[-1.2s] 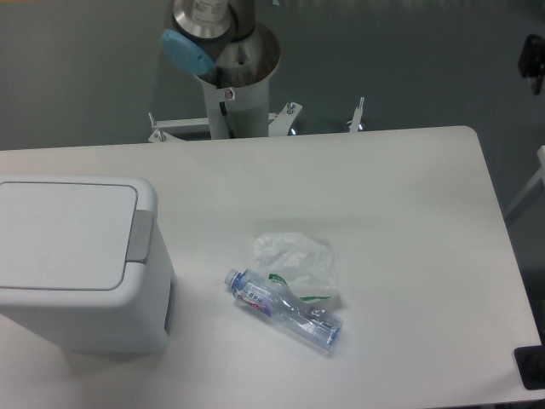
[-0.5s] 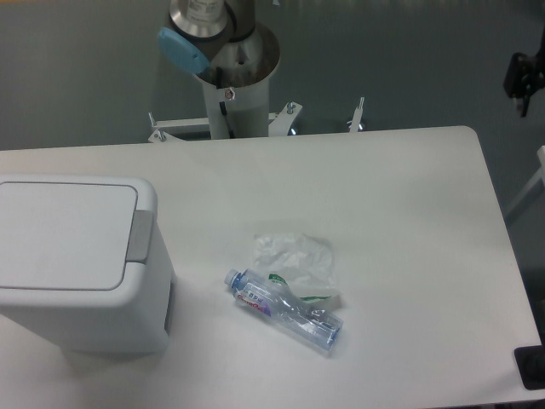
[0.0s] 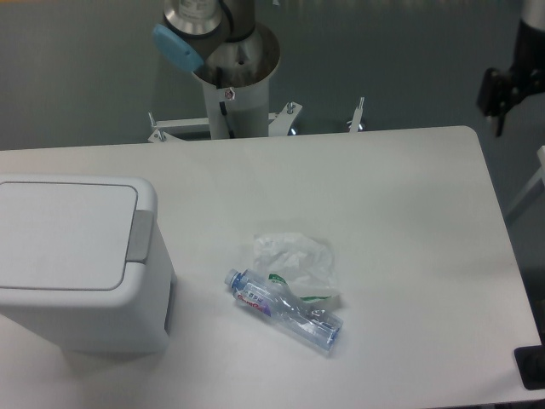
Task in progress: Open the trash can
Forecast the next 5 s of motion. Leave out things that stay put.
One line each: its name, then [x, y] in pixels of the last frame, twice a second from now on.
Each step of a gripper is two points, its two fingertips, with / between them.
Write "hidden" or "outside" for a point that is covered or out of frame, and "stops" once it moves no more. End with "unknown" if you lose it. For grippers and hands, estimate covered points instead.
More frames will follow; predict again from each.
white trash can lid: [63, 235] [63, 235] [63, 235] [63, 235] [63, 235] [63, 235] [63, 235] [63, 235] [63, 235] [63, 235] [45, 228]
gripper: outside/[503, 130] [479, 169]/[422, 187] [399, 198]/[345, 219] [299, 222]/[236, 233] [242, 231]/[177, 236] [224, 231]/[158, 234] [221, 234]/[156, 236] [212, 240]/[147, 242] stops

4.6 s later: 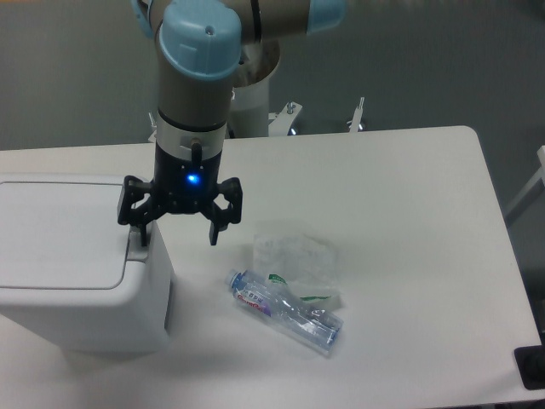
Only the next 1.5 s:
white trash can lid: [63, 235] [39, 226] [16, 217] [5, 213]
gripper: [212, 240]/[147, 242] [214, 240]/[150, 242] [237, 225]/[168, 228] [410, 186]/[351, 208]

